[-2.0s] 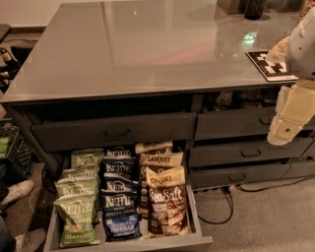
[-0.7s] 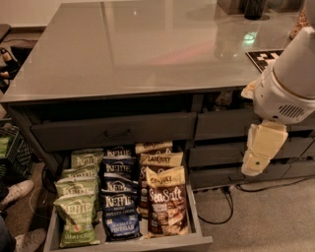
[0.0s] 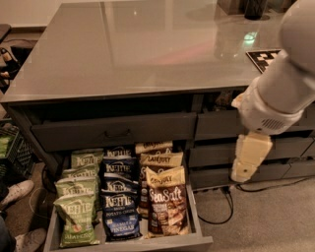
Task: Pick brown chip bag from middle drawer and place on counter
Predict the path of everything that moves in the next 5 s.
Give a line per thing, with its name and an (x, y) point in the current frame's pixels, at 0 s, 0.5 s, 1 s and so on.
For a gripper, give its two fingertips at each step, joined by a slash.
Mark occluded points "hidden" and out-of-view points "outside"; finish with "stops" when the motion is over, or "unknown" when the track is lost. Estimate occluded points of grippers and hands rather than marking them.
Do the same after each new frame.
robot gripper with yellow fingers: (239, 179)/(233, 104) (229, 185)/(223, 118) (224, 187)/(218, 124) (206, 194)/(200, 134) (190, 197)/(187, 142) (186, 197)/(183, 144) (182, 197)/(180, 147) (175, 197)/(174, 150) (171, 198)/(170, 152) (168, 198)/(168, 154) (167, 199)/(167, 157)

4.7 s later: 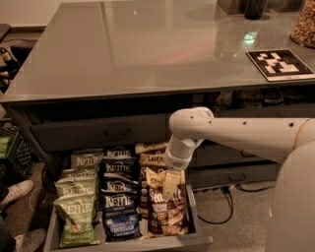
brown Sea Salt chip bag: (167, 202) (167, 203) (166, 203) (166, 204) (165, 205) (169, 202) (173, 200) (176, 195) (175, 192) (166, 169) (159, 153)
robot gripper with yellow fingers: (167, 198)/(167, 155) (168, 199)/(167, 157) (168, 200)/(167, 160) (168, 194)/(168, 172) (169, 189)/(169, 184) (175, 189)/(175, 184) (181, 189)/(181, 184) (186, 185)/(186, 180) (186, 182)/(186, 177) (176, 158)/(176, 153) (168, 141)/(169, 136)

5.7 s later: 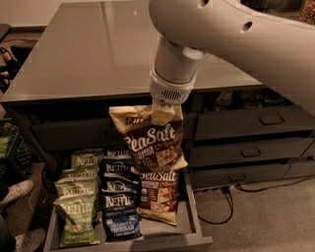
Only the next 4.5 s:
brown Sea Salt chip bag: (152, 138) (147, 114) (143, 85) (142, 65) (137, 47) (126, 41) (119, 42) (114, 45) stops
robot gripper with yellow fingers: (159, 124)/(160, 119) (153, 97)/(154, 93) (150, 66)/(150, 62) (147, 42)/(148, 38) (141, 21)/(141, 16) (126, 13)/(127, 9) (118, 15)/(118, 10) (113, 18)/(114, 14) (113, 22)/(115, 9) (114, 27)/(117, 4)

